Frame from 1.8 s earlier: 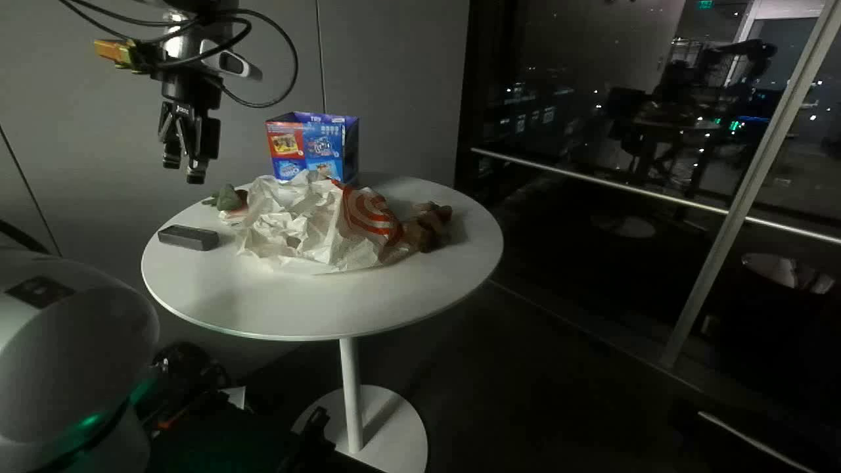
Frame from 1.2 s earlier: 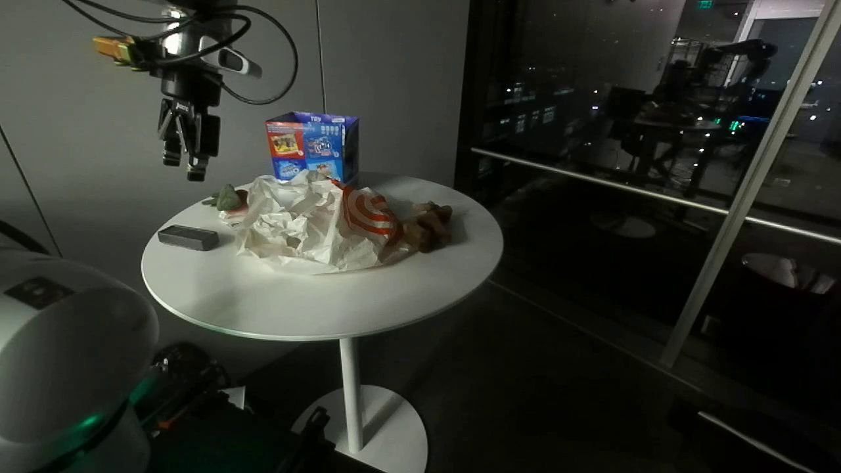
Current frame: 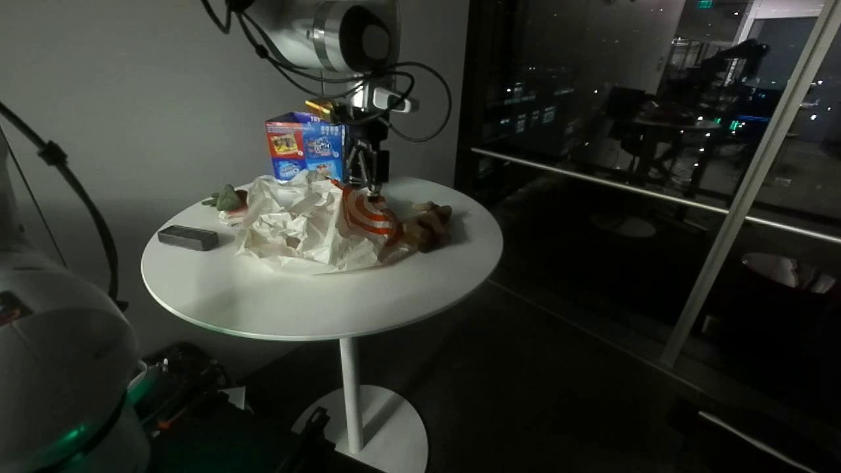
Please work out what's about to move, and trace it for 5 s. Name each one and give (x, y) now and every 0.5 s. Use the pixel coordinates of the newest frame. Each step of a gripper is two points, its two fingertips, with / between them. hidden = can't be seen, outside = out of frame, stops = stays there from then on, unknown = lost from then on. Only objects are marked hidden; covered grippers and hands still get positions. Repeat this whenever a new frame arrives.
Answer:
brown plush toy: (426, 227) (426, 227) (426, 227) (426, 228) (422, 226) (416, 214) (400, 173) (325, 181) (250, 188) (200, 193) (193, 193)
gripper: (374, 202)/(357, 189) (403, 212)/(386, 200) (428, 222)/(412, 210) (432, 234)/(416, 223) (428, 233)/(420, 227) (418, 211)/(415, 209) (406, 159)/(403, 158) (317, 141)/(313, 141) (229, 168)/(223, 167) (200, 199)/(194, 197) (170, 178)/(165, 175)

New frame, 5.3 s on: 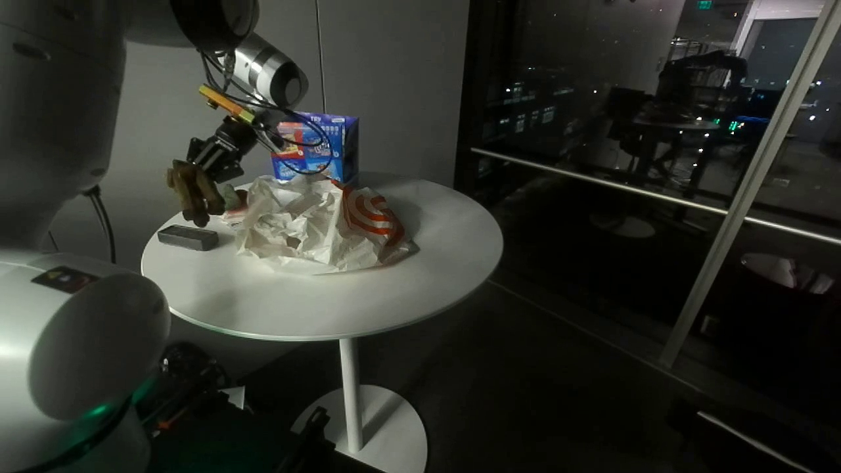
brown plush toy: (196, 192) (238, 210) (268, 201) (274, 193) (269, 177) (281, 187) (293, 197) (302, 204) (304, 205) (324, 208) (327, 212)
white and red plastic bag: (321, 225) (323, 225) (338, 226) (358, 226) stops
gripper: (190, 190)/(185, 187) (237, 212)/(232, 210) (274, 201)/(270, 201) (271, 192)/(268, 193) (270, 179)/(267, 181) (281, 198)/(279, 200) (303, 201)/(303, 203) (293, 202)/(293, 204) (301, 205)/(302, 206) (322, 206)/(323, 206) (326, 206)/(329, 209)

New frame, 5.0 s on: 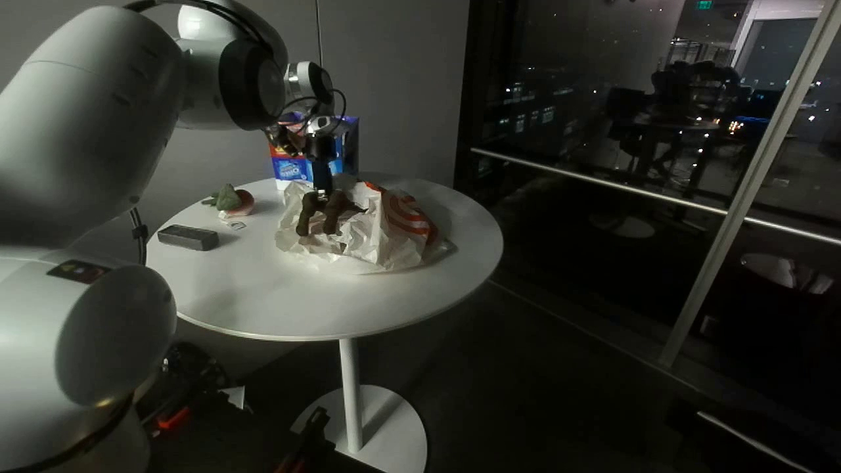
plush radish with green leaves: (231, 202) (231, 202) (231, 202) (231, 202) (231, 202) (231, 202) (231, 202) (231, 202) (229, 201) (220, 195) (235, 179)
gripper: (326, 206)/(329, 209) (326, 207)/(329, 210) (324, 177)/(325, 178) (283, 177)/(273, 180) (270, 189)/(257, 193) (242, 205)/(223, 208) (233, 189)/(207, 195) (253, 190)/(223, 194) (248, 205)/(229, 207) (226, 202)/(219, 203) (243, 180)/(237, 181)

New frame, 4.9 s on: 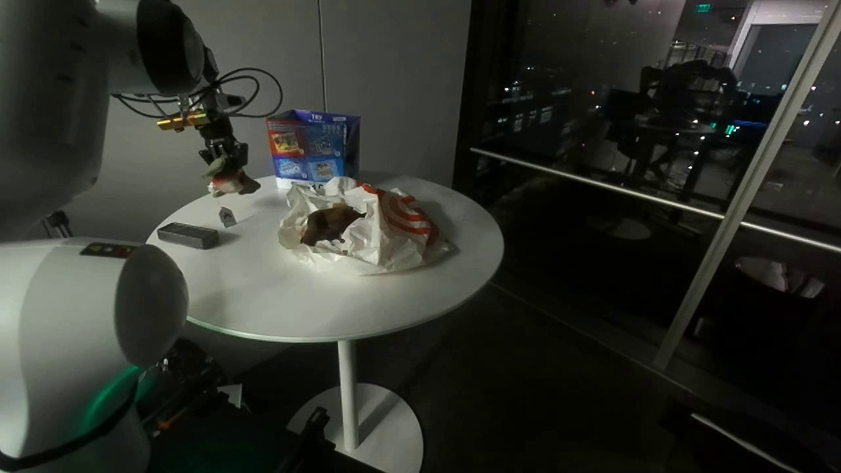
brown plush toy: (330, 223) (330, 223) (330, 223) (339, 229) (348, 224) (352, 220) stops
plush radish with green leaves: (231, 180) (260, 174) (296, 198) (316, 215) (322, 217) (321, 218) (316, 220) stops
white and red plastic bag: (359, 227) (359, 227) (360, 227) (371, 229) (379, 226) (383, 223) stops
gripper: (239, 183)/(233, 184) (268, 176)/(264, 177) (306, 202)/(305, 202) (326, 222)/(327, 222) (336, 216)/(337, 216) (328, 210)/(332, 210) (312, 200)/(314, 200) (311, 205)/(317, 206) (297, 201)/(316, 201) (296, 205)/(316, 205) (301, 219)/(323, 217)

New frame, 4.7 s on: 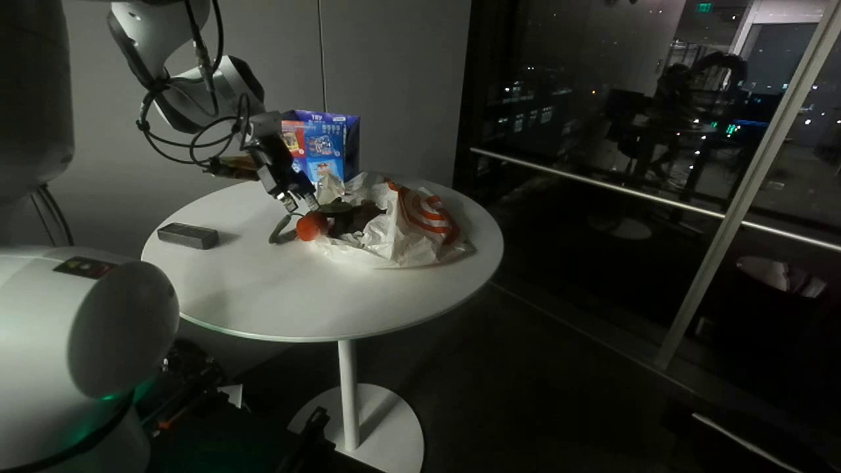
brown plush toy: (353, 219) (353, 219) (353, 219) (353, 219) (353, 219) (345, 223) (332, 222) hidden hidden hidden (305, 260)
plush radish with green leaves: (313, 222) (313, 223) (312, 225) (311, 225) (310, 225) (299, 226) (282, 217) (262, 209) (240, 201) (234, 267) (242, 267)
white and red plastic bag: (385, 222) (385, 222) (385, 222) (385, 222) (385, 222) (378, 228) (359, 224) (340, 223) (321, 222) (328, 241) (334, 255)
gripper: (297, 210)/(317, 209) (305, 225)/(328, 223) (315, 244)/(336, 237) (322, 251)/(338, 244) (333, 250)/(336, 248) (321, 251)/(321, 250) (312, 240)/(312, 240) (308, 226)/(308, 227) (286, 207)/(286, 208) (305, 208)/(302, 220) (318, 199)/(299, 225)

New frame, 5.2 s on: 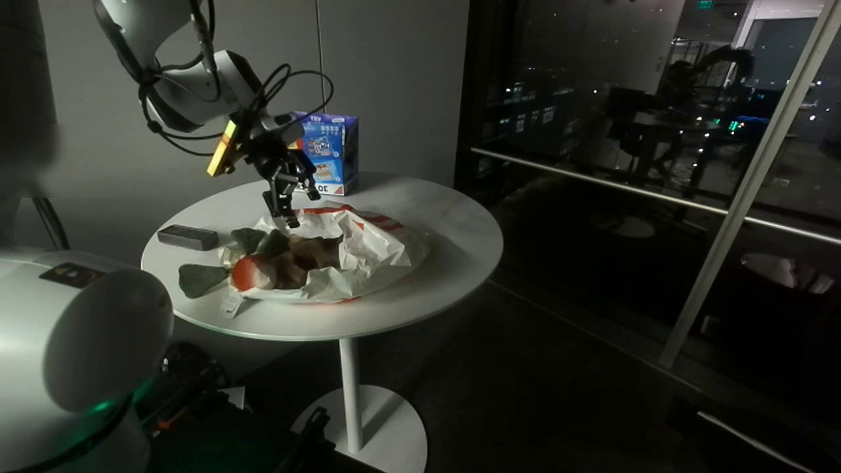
dark grey rectangular block: (188, 238) (188, 238) (188, 238) (188, 238) (188, 238) (188, 238) (188, 238) (194, 228) (203, 214) (212, 200) (244, 193)
gripper: (317, 199)/(298, 226) (312, 203)/(294, 229) (282, 202)/(258, 224) (260, 186)/(229, 206) (242, 196)/(208, 215) (199, 202)/(164, 221) (200, 211)/(172, 228) (197, 232)/(180, 246) (204, 233)/(193, 243) (220, 206)/(205, 218) (259, 194)/(239, 207)

